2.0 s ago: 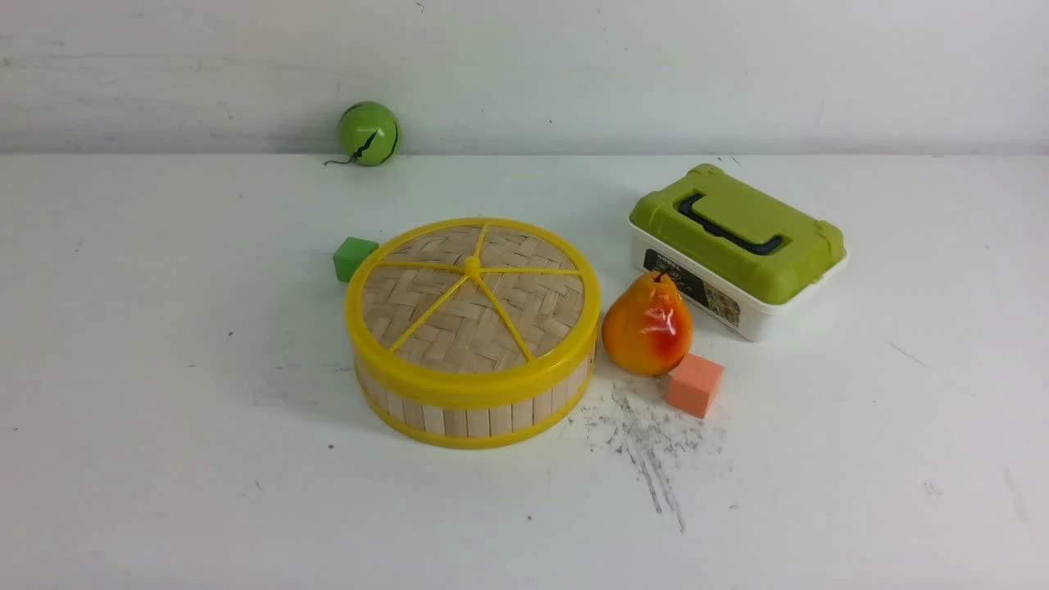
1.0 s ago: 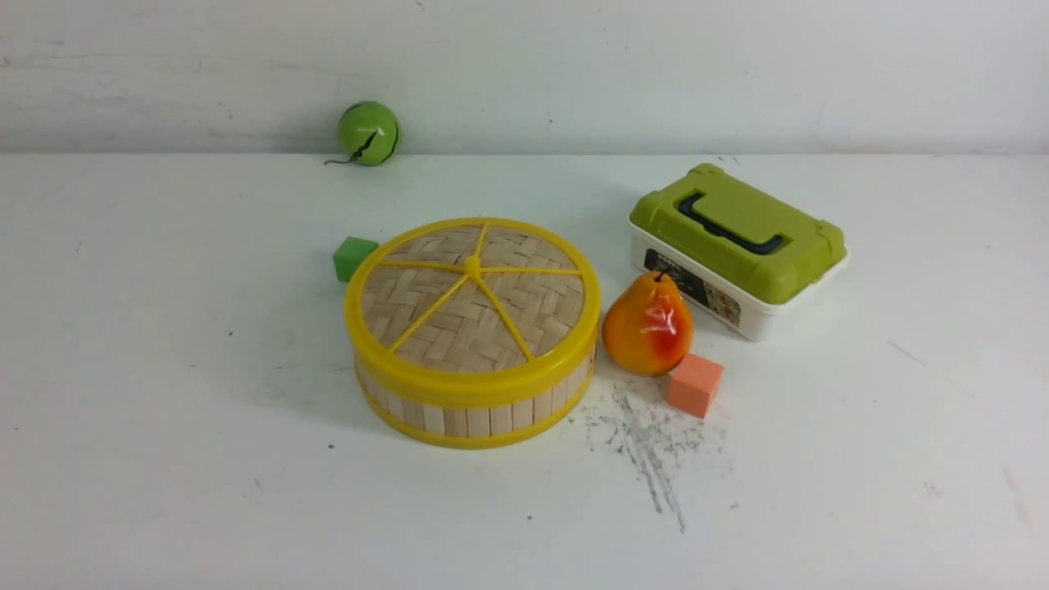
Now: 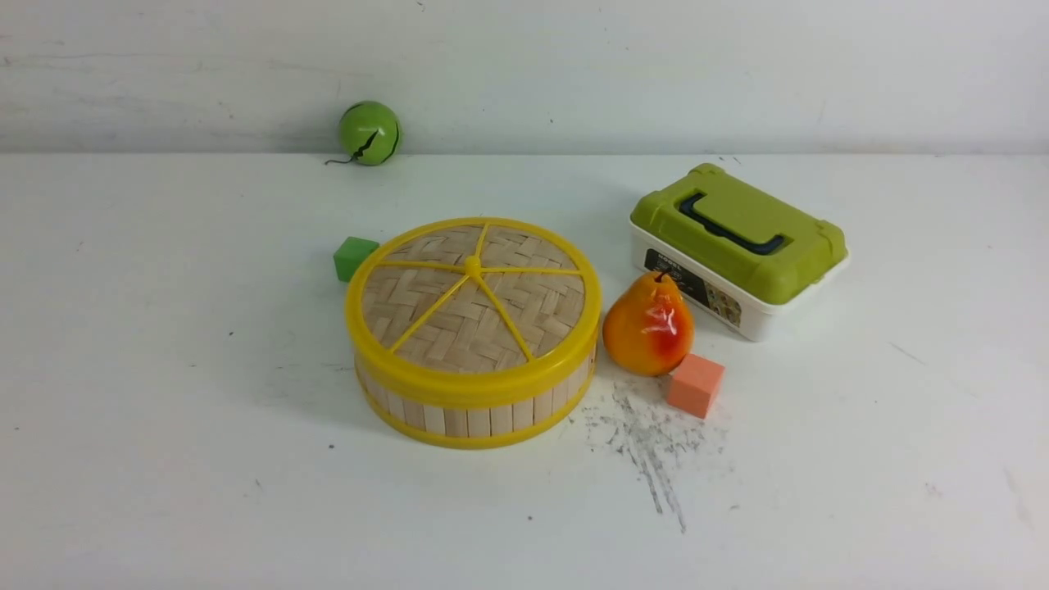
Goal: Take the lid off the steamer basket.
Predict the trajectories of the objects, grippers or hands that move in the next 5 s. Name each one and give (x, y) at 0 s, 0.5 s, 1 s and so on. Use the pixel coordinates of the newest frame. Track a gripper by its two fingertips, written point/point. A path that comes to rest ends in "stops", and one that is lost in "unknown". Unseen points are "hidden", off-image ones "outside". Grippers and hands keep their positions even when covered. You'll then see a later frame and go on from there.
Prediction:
yellow-rimmed woven bamboo steamer lid: (474, 306) (474, 306) (474, 306) (474, 306) (474, 306) (474, 306) (474, 306) (474, 306) (474, 304) (426, 285) (177, 216)
robot's left gripper: outside outside outside outside outside (238, 464)/(238, 464) (406, 267)/(407, 267) (440, 232)/(485, 237) (455, 264)/(485, 269) (470, 213)/(484, 215) outside

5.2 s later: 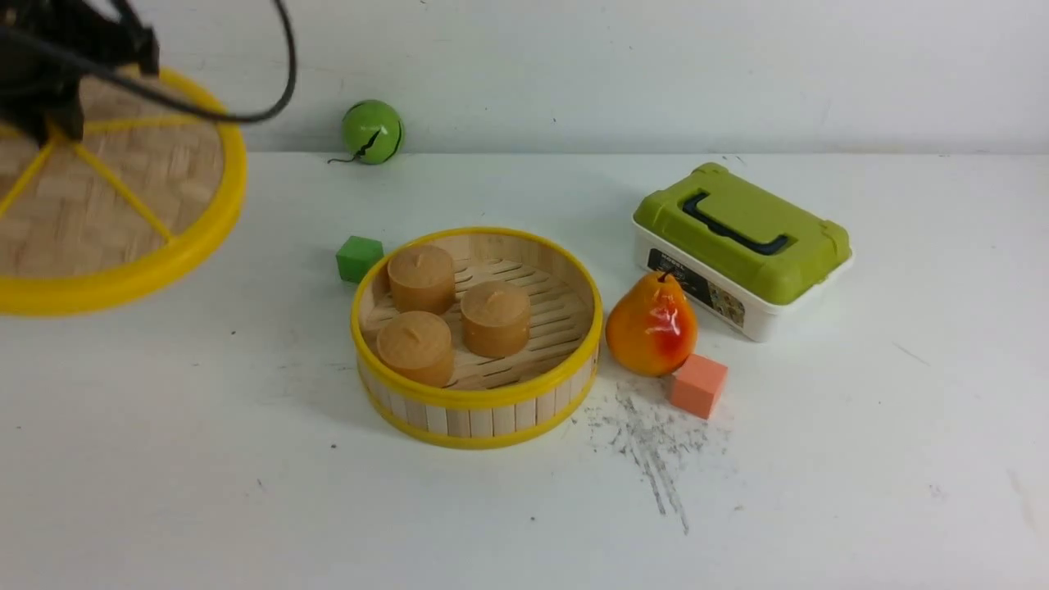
yellow-rimmed woven bamboo steamer lid: (77, 188) (184, 346) (204, 380) stops
robot's left gripper: (51, 120)/(72, 120) (175, 316)/(190, 313) (193, 343)/(208, 340) (53, 109)/(123, 96) outside outside outside outside outside outside outside

